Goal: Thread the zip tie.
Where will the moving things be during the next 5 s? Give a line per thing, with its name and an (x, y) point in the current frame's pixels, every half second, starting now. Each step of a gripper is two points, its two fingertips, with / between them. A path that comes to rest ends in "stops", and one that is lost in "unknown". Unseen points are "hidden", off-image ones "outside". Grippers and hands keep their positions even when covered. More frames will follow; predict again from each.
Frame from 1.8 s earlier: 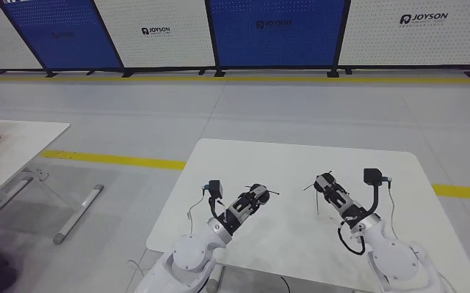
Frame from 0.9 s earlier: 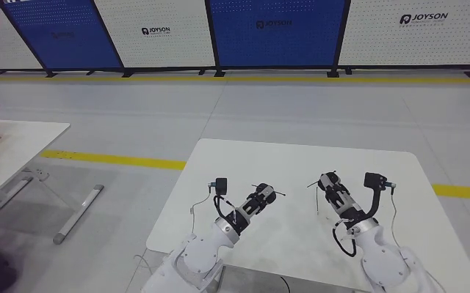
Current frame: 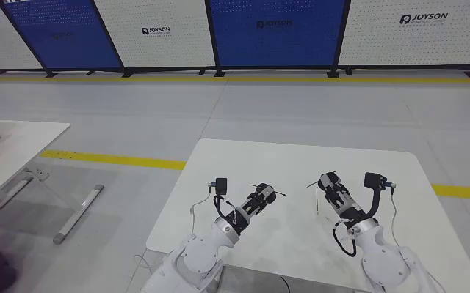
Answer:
black zip tie: (321, 179) (318, 181) (315, 183) (309, 185) (305, 186) (302, 186) (296, 186) (298, 185) (297, 185) (294, 185) (292, 186)
robot's right gripper: (320, 174)/(321, 174) (321, 174)/(321, 174) (315, 179)/(315, 179) (309, 179)/(309, 179) (305, 181)/(305, 181) (303, 180)/(303, 180) (299, 181)/(299, 181) (298, 179)/(299, 179) (298, 179)/(298, 179) (295, 180)/(295, 180) (288, 181)/(288, 182)

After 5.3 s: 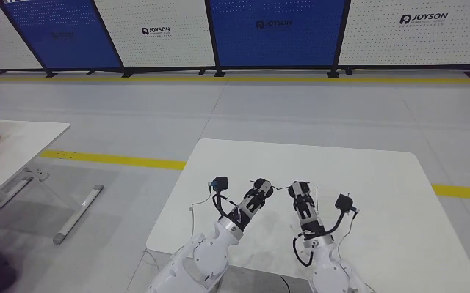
black zip tie: (294, 186) (290, 187) (293, 187) (293, 188) (293, 189) (291, 188) (289, 186) (285, 185) (283, 185) (286, 185) (289, 186)
robot's right gripper: (294, 181)/(294, 181) (290, 182)/(290, 182) (292, 182)/(292, 182) (292, 182)/(292, 182) (290, 182)/(292, 183) (284, 183)/(288, 184) (284, 183)/(284, 183) (278, 183)/(279, 183) stops

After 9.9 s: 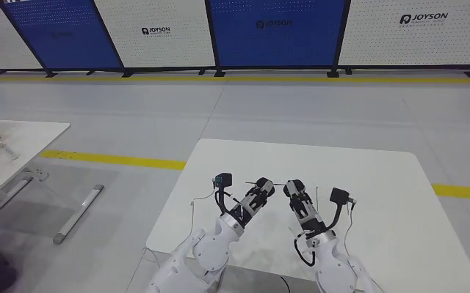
robot's right gripper: (287, 181)/(287, 181) (283, 181)/(283, 182) (285, 181)/(286, 181) (285, 181)/(291, 182) (284, 180)/(284, 180) (286, 178)/(288, 179) (282, 181)/(297, 185) (287, 179)/(287, 179) (288, 178)/(288, 178) stops

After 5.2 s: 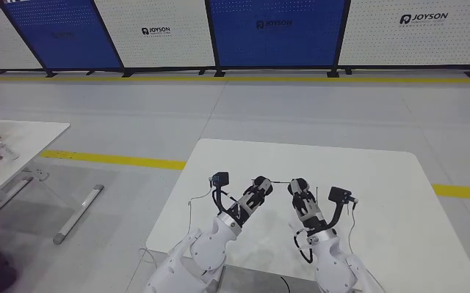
robot's right gripper: (291, 179)/(291, 179) (291, 180)/(291, 180) (290, 179)/(290, 179) (289, 179)/(290, 179) (289, 179)/(290, 180) (290, 179)/(290, 179) (289, 179)/(294, 180) (291, 186)/(314, 191) (289, 184)/(321, 185) (281, 189)/(313, 188) (276, 190)/(307, 189)

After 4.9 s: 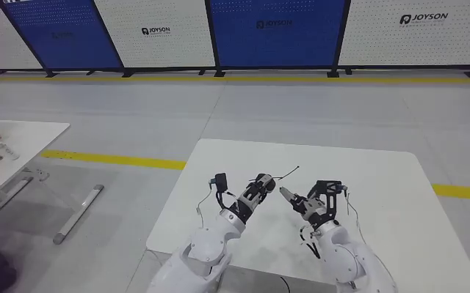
black zip tie: (266, 179) (267, 179) (270, 180) (271, 181) (272, 182) stops
black zip tie: (287, 174) (289, 175) (292, 177) (292, 178) (293, 179) (293, 180) (286, 184) (288, 183) (285, 183) (279, 184) (278, 186)
robot's left gripper: (271, 174)/(271, 174) (273, 174)/(273, 174) (274, 176)/(274, 175) (276, 177)/(276, 177) (276, 178)/(276, 178) (277, 179)/(277, 179) (277, 180)/(277, 180) (277, 178)/(277, 178) stops
robot's right gripper: (279, 189)/(310, 188) (276, 187)/(299, 186) (276, 185)/(294, 184) (276, 183)/(291, 182) (277, 183)/(288, 182) (278, 183)/(285, 182) (280, 183)/(281, 183) (280, 184)/(280, 184) (277, 186)/(278, 185) stops

